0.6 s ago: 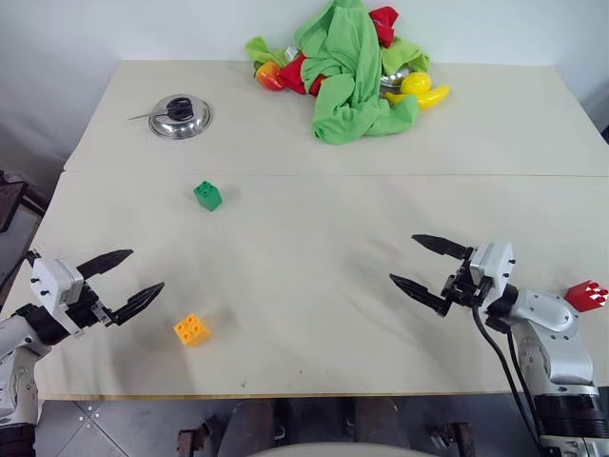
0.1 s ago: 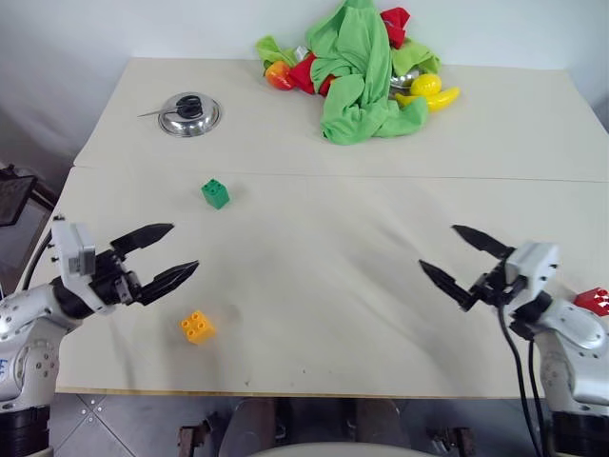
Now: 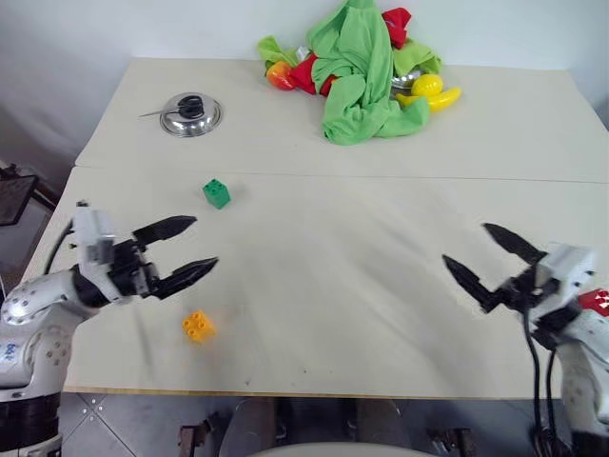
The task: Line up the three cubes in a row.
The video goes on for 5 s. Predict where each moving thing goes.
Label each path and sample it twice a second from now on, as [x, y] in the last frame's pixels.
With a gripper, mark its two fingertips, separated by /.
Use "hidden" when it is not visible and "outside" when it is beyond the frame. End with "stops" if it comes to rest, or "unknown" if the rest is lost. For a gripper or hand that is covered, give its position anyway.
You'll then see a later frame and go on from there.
red toy block: [594, 303] [594, 303] [594, 303] [597, 307] [522, 266] [458, 262] [437, 261] [420, 260] stops
left gripper: [197, 218]/[219, 258] [239, 229]/[256, 273] [281, 240]/[292, 288] [281, 241]/[293, 290] [263, 239]/[277, 285] [226, 242]/[246, 281] [191, 243]/[216, 276] [152, 248]/[182, 273] [118, 249]/[156, 262] [176, 193]/[209, 212] [209, 188]/[235, 204]
right gripper: [482, 224]/[442, 255] [545, 256]/[521, 278] [607, 288]/[599, 300] [595, 297]/[581, 301] [528, 263]/[511, 271] [472, 245]/[458, 272] [458, 233]/[447, 272] [457, 227]/[443, 273] [494, 244]/[458, 280] [479, 239]/[447, 279] [471, 241]/[441, 279]

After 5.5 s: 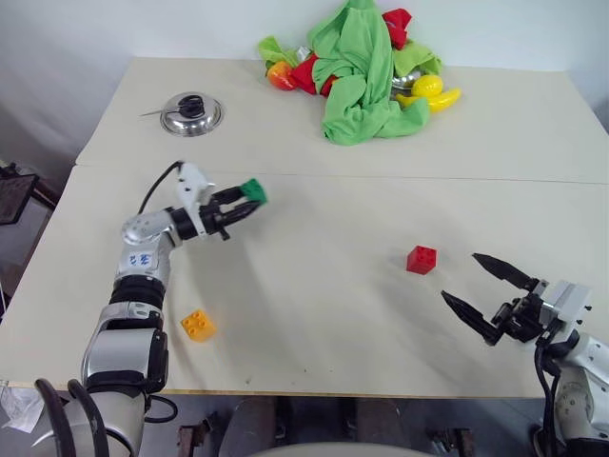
green toy block: [253, 192] [308, 220] [346, 246] [345, 246] stops
orange toy block: [198, 327] hidden hidden hidden hidden [202, 326] [202, 326] [217, 301] [251, 260] [286, 243] [282, 243]
left gripper: [246, 189]/[261, 202] [303, 213]/[312, 231] [343, 236]/[346, 256] [286, 241]/[295, 265] [215, 247]/[231, 277] [158, 260]/[180, 296] [158, 305]/[181, 346] [209, 283]/[227, 317] [249, 246]/[260, 270] [288, 230]/[293, 252] [285, 228]/[285, 257]
right gripper: [472, 253]/[442, 291] [480, 264]/[449, 301] [487, 271]/[455, 309] [462, 262]/[437, 305] [431, 253]/[415, 300] [404, 249]/[398, 301] [396, 269]/[398, 326] [418, 282]/[416, 336] [431, 279]/[423, 332] [441, 281]/[429, 330] [443, 278]/[427, 328]

